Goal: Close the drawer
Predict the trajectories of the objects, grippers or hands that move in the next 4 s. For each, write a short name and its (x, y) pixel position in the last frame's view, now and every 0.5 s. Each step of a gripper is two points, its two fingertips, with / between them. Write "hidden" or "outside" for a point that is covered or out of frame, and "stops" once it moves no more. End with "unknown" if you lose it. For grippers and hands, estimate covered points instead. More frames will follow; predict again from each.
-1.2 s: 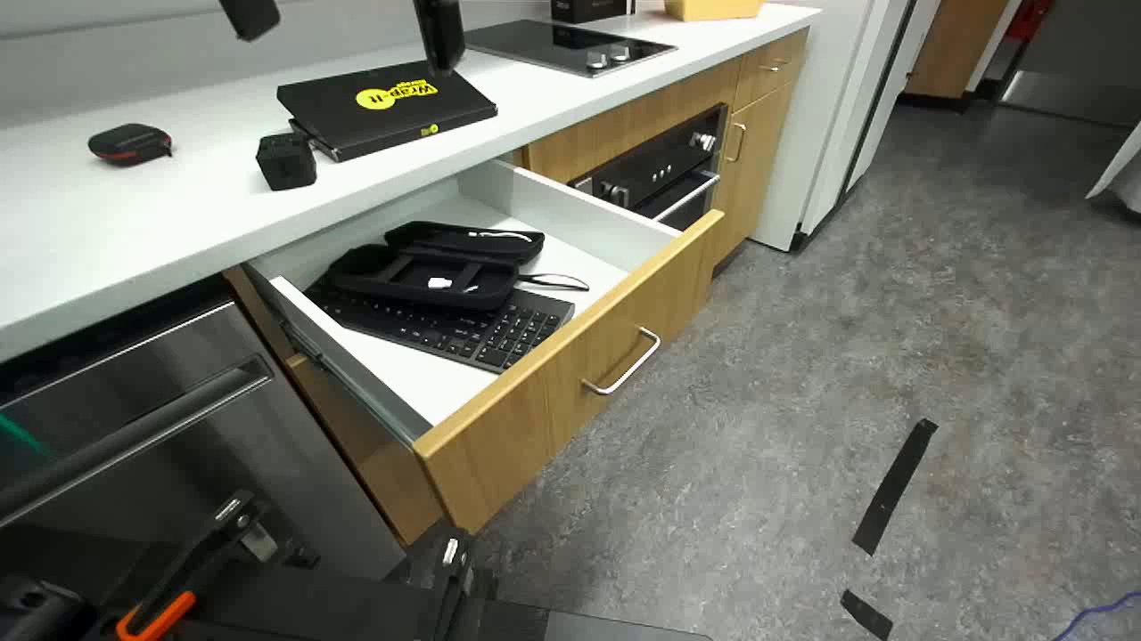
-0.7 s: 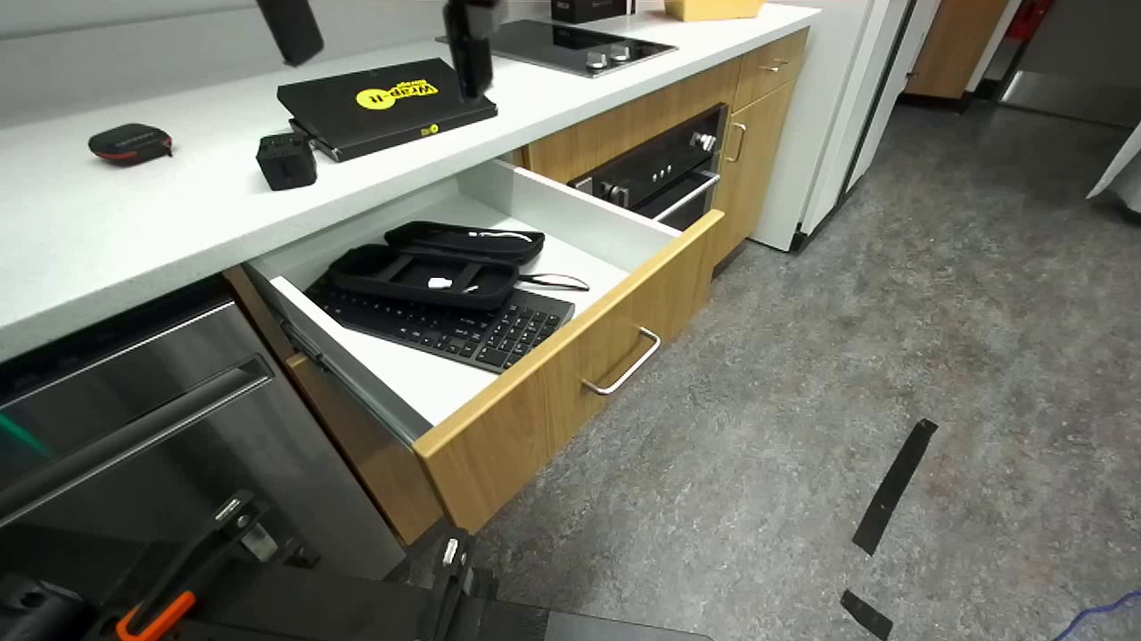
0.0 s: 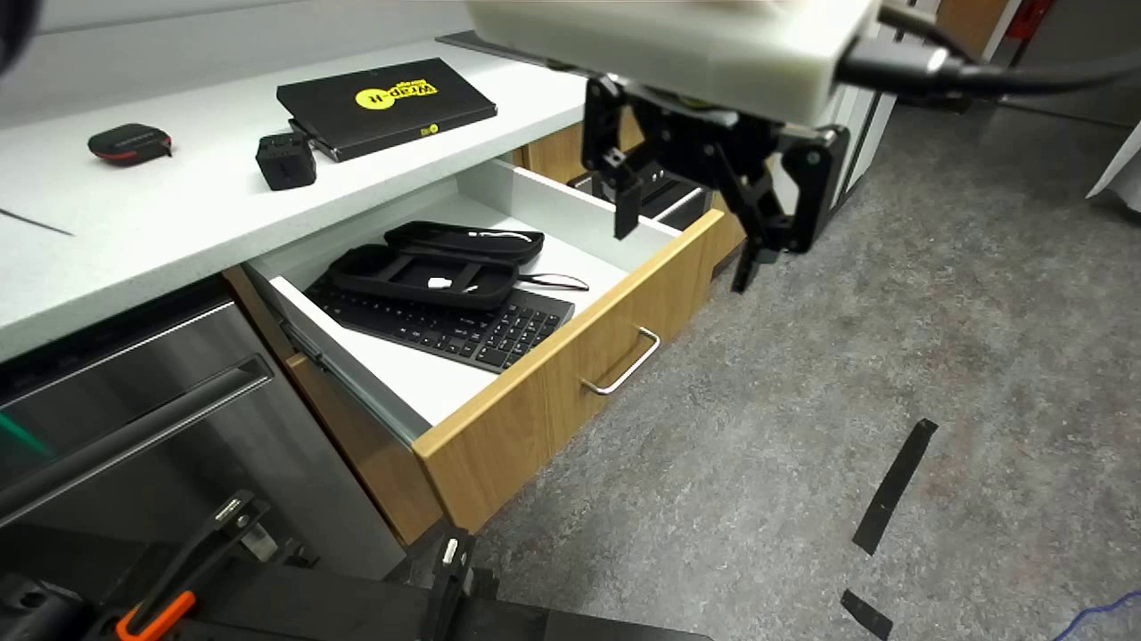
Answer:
wooden drawer with metal handle: (508, 320) (508, 320) (508, 320) (508, 320) (486, 308) (439, 283) (424, 274) (410, 266) (374, 245)
gripper: (739, 284)/(629, 235) (772, 302)/(671, 252) (781, 322)/(699, 274) (778, 368)/(715, 323) (716, 359)/(668, 317) (646, 320)/(604, 284) (647, 321)/(605, 286) (596, 328)/(559, 288) (525, 307)/(491, 267)

